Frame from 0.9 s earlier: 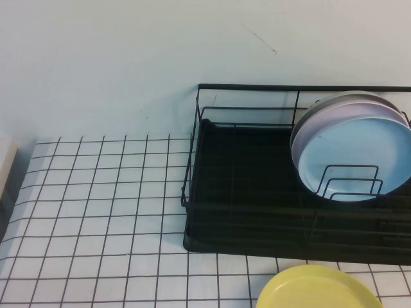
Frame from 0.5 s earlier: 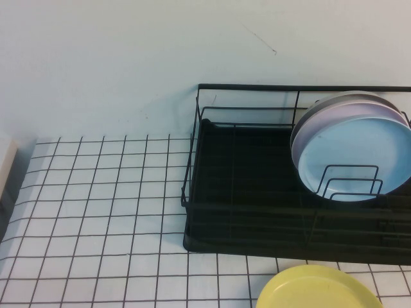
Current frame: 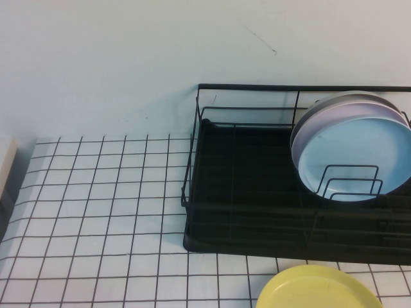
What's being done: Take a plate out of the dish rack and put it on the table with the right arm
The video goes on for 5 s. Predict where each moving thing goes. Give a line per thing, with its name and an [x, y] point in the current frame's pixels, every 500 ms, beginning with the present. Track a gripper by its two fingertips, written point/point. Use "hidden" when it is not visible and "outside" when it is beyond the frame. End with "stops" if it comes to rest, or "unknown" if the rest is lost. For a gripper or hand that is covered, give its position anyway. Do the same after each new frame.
robot gripper: outside outside outside outside outside outside [384, 125]/[394, 94] [372, 132]/[378, 104] [370, 134]/[372, 110] [387, 122]/[389, 90] [384, 128]/[385, 95]

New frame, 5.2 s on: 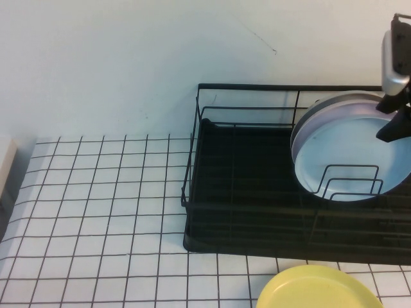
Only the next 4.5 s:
light blue plate: [354, 158] [365, 154] [376, 149] [373, 171] [350, 234] [327, 296] [320, 307] stops
robot gripper: [377, 136]/[377, 108] outside outside outside outside [354, 302]/[361, 307] [393, 288]/[400, 273] outside outside outside

